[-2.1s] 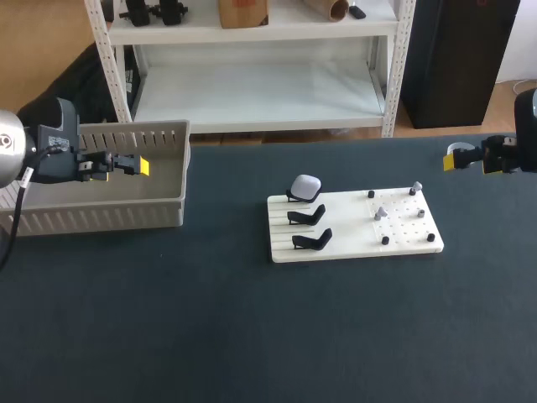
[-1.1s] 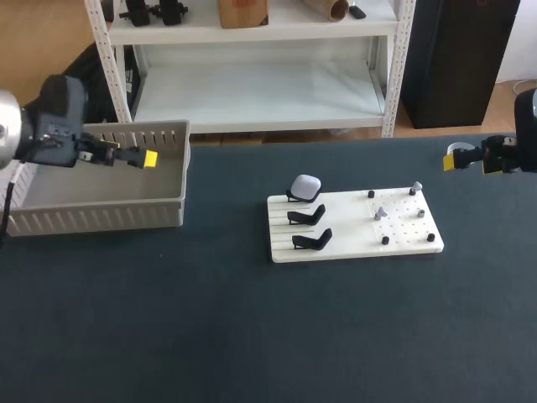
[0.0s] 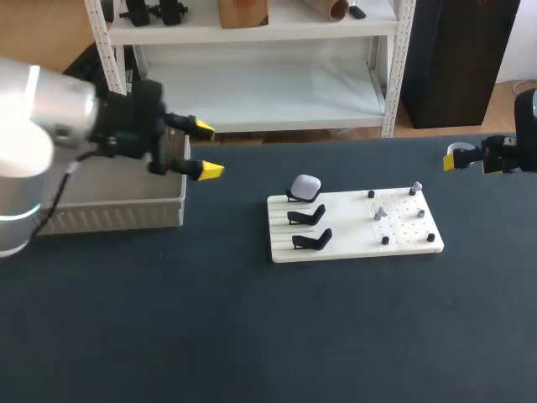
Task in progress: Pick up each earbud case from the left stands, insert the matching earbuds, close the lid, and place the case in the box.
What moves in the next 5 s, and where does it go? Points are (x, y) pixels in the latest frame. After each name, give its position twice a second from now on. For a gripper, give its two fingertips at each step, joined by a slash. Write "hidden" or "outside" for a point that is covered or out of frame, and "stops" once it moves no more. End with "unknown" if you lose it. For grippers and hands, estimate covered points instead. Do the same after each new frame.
lavender earbud case: (305, 187) (305, 187) (305, 187) (305, 187) (305, 187) (305, 187) (305, 187) (305, 187) (303, 180) (301, 173) (301, 164)
robot's left gripper: (215, 136)/(221, 169) (267, 156)/(269, 186) (279, 161)/(279, 189) (278, 165)/(283, 194) (280, 174)/(287, 201) (287, 180)/(292, 198) (295, 183)/(299, 196) (298, 186)/(301, 197) (302, 188)/(305, 198) (303, 189)/(305, 196) (296, 163)/(298, 170)

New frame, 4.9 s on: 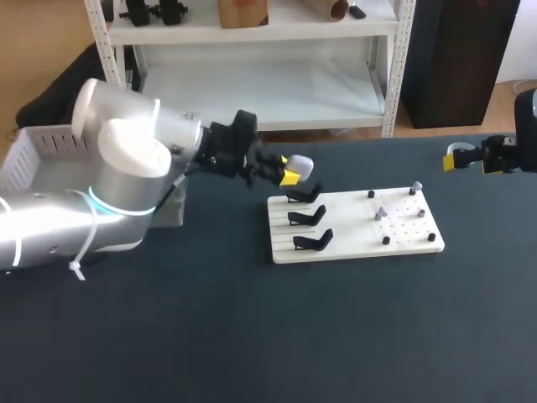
lavender earbud case: (299, 168) (309, 147) (327, 149) (333, 155) (337, 160) (336, 162) (336, 162) (335, 162) (337, 162) (319, 139) (310, 133)
robot's left gripper: (296, 170)/(298, 177) (305, 150)/(308, 158) (323, 150)/(324, 159) (334, 160)/(335, 169) (337, 162)/(338, 171) (337, 166)/(337, 174) (333, 163)/(334, 172) (335, 164)/(335, 173) (335, 167)/(336, 176) (320, 144)/(321, 152) (313, 135)/(314, 143)
robot's right gripper: (448, 165)/(484, 168) (413, 169)/(449, 168) (368, 179)/(406, 175) (351, 175)/(389, 172) (350, 165)/(387, 163) (355, 153)/(392, 149) (349, 171)/(386, 166) (345, 170)/(382, 166) (351, 155)/(388, 149) (385, 163)/(423, 150) (394, 196)/(433, 177)

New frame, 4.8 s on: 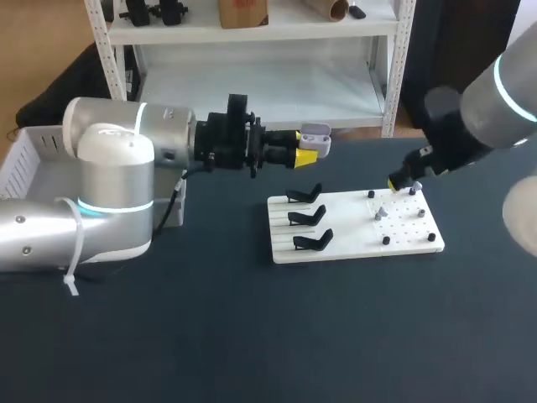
lavender earbud case: (315, 141) (304, 120) (303, 118) stops
robot's left gripper: (316, 146)/(316, 155) (306, 127)/(307, 135) (303, 121)/(304, 129) stops
robot's right gripper: (395, 187)/(435, 171) (401, 199)/(440, 180) (406, 191)/(445, 171) (413, 210)/(451, 189) (411, 192)/(437, 179) (413, 192)/(433, 183) (413, 194)/(430, 187) (414, 193)/(427, 187) (413, 193)/(426, 188) (417, 193)/(424, 190) (423, 170)/(431, 167)

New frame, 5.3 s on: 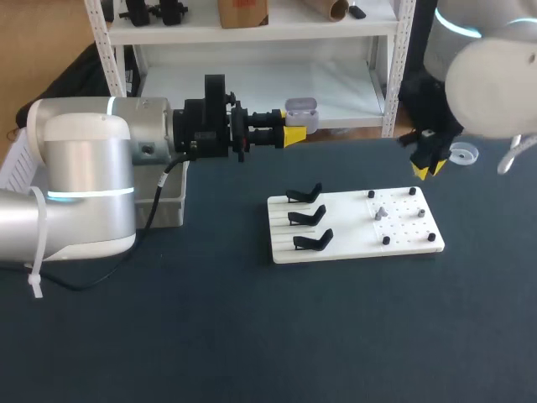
lavender earbud: hidden hidden (404, 170) (389, 154) (360, 116) (329, 90) (315, 92) (307, 104) (305, 107) stops
robot's right gripper: (423, 175)/(430, 172) (419, 179)/(427, 176) (399, 174)/(410, 174) (384, 168)/(394, 169) (354, 117)/(364, 120) (327, 93)/(337, 95) (301, 96)/(311, 98) (303, 108)/(313, 111) stops

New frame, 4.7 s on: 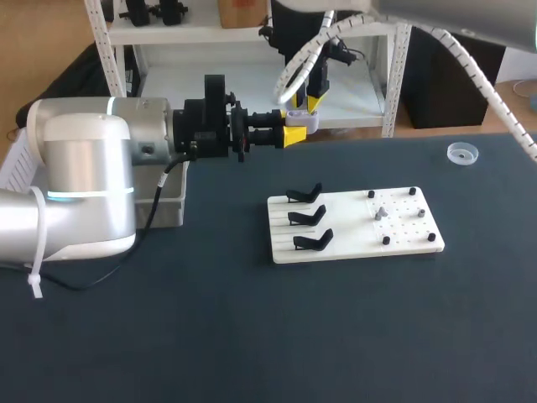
robot's right gripper: (304, 107)/(313, 110) (303, 109)/(312, 112) (304, 111)/(313, 114) (304, 115)/(312, 119) (295, 109)/(310, 115) (308, 108)/(330, 112) (349, 150)/(382, 157) (364, 181)/(416, 199) (364, 182)/(414, 202) (370, 198)/(419, 213) (367, 214)/(404, 225)

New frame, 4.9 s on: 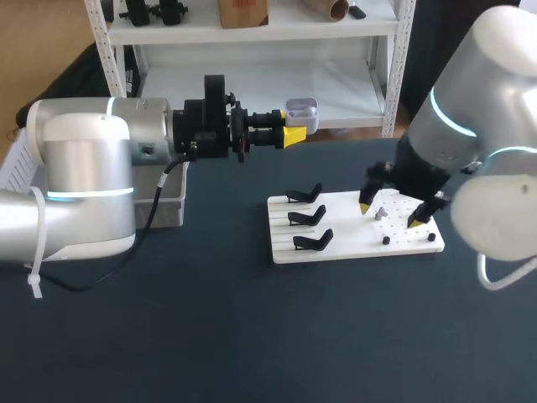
lavender earbud: (381, 212) (381, 212) (381, 212) (381, 212) (382, 208) (380, 182) (373, 139) (350, 100) (316, 98) (303, 100) (298, 103)
robot's right gripper: (367, 211)/(410, 225) (374, 216)/(392, 222) (376, 218)/(391, 223) (377, 218)/(387, 221) (377, 215)/(385, 218) (382, 193)/(391, 194) (372, 147)/(381, 146) (346, 107)/(355, 105) (309, 102)/(317, 99) (294, 108)/(302, 106) (295, 108)/(303, 105)

